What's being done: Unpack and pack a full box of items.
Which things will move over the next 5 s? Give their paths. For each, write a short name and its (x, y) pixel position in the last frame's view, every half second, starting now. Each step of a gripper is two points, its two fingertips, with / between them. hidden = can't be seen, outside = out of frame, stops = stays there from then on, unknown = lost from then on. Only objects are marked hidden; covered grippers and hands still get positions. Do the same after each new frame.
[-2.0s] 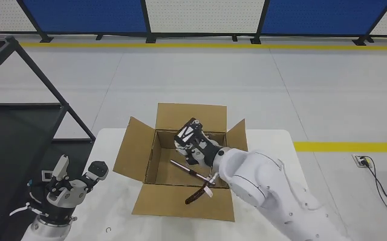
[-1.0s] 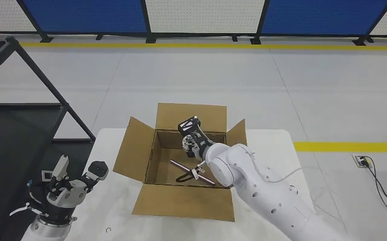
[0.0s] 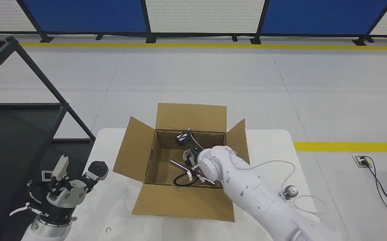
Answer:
robot's left gripper: (105, 164)/(62, 157) (105, 164)/(62, 157) (105, 164)/(62, 157) (105, 164)/(62, 157) (100, 161)/(57, 155) (97, 163)/(58, 156) (102, 168)/(68, 161) (114, 170)/(85, 161) (125, 167)/(99, 158) (125, 166)/(99, 158) (122, 165)/(93, 158)
robot's right gripper: (183, 160)/(194, 153) (183, 161)/(194, 154) (177, 162)/(199, 148) (170, 158)/(196, 141) (169, 167)/(196, 144) (170, 170)/(198, 145) (171, 171)/(200, 141) (230, 186)/(269, 151) (287, 199)/(328, 188) (289, 203)/(327, 192) (282, 208)/(319, 196)

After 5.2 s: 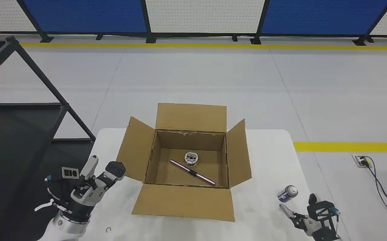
small blue and white can: (288, 193) (288, 193) (290, 193) (294, 192) (287, 190) (268, 186) (249, 182) (230, 181) (212, 180) (189, 163) (185, 153)
robot's right gripper: (279, 207)/(313, 195) (276, 198)/(308, 190) (282, 190)/(300, 187) (289, 187)/(299, 184) (285, 190)/(297, 186) (274, 186)/(287, 179) (237, 184)/(251, 173) (216, 179)/(229, 167) (201, 183)/(212, 170) (175, 166)/(184, 155) (177, 158)/(187, 149)

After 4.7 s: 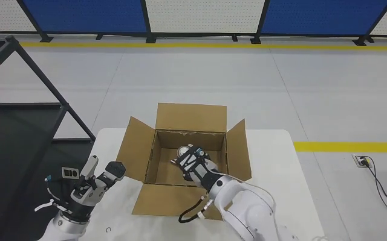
small blue and white can: (185, 154) (186, 153) (194, 152) (203, 151) (206, 152) (206, 154) (206, 156) stops
robot's right gripper: (176, 158)/(186, 149) (177, 158)/(187, 149) (192, 152)/(202, 148) (195, 149)/(205, 146) (199, 149)/(209, 146) (200, 150)/(209, 148) (200, 151)/(211, 149) (194, 153)/(216, 149) stops

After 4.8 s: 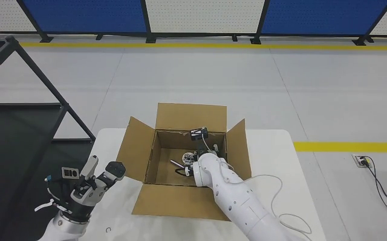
robot's left gripper: (121, 165)/(92, 157) (121, 165)/(92, 157) (124, 165)/(97, 161) (120, 163)/(91, 159) (108, 163)/(76, 161) (103, 159)/(69, 153) (85, 159)/(52, 145) (88, 163)/(60, 146) (100, 165)/(81, 142) (119, 161)/(107, 137) (126, 159)/(116, 135)
robot's right gripper: (192, 153)/(217, 148) (192, 153)/(217, 148) (186, 150)/(217, 145) (179, 149)/(213, 139) (179, 153)/(216, 140) (179, 154)/(218, 140) (217, 145)/(249, 140) (242, 137)/(267, 142) (236, 146)/(256, 154) (222, 152)/(237, 158) (215, 151)/(229, 157)

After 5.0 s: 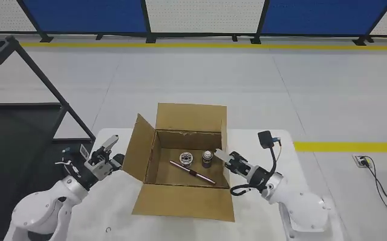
robot's left gripper: (126, 159)/(116, 135) (141, 160)/(136, 135) (159, 163)/(160, 136) (163, 166)/(167, 139) (163, 167)/(168, 140) (159, 160)/(158, 133) (138, 157)/(123, 131) (121, 158)/(102, 133) (121, 155)/(101, 129) (118, 137)/(96, 109) (114, 136)/(91, 108)
robot's right gripper: (215, 151)/(229, 157) (201, 151)/(215, 160) (192, 149)/(206, 162) (188, 152)/(205, 165) (186, 154)/(205, 167) (187, 154)/(203, 164) (221, 175)/(225, 176) (237, 194)/(240, 190) (234, 204)/(240, 199) (237, 234)/(239, 224) (218, 217)/(222, 205)

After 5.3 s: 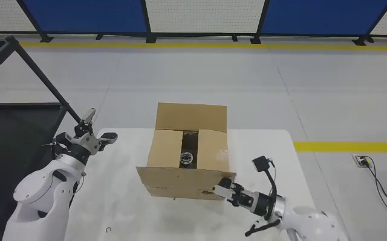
robot's left gripper: (114, 136)/(91, 108) (114, 136)/(91, 108) (114, 136)/(91, 108) (113, 133)/(90, 106) (130, 129)/(122, 101) (130, 130)/(121, 102) (136, 126)/(133, 97) (144, 123)/(143, 96) (152, 122)/(152, 96) (150, 119)/(149, 94) (153, 122)/(152, 96)
robot's right gripper: (214, 190)/(220, 184) (207, 162)/(218, 167) (210, 149)/(221, 159) (211, 148)/(222, 160) (209, 153)/(221, 163) (208, 155)/(220, 164) (206, 159)/(219, 168) (208, 148)/(217, 163) (206, 149)/(215, 164) (205, 148)/(215, 163) (208, 151)/(218, 165)

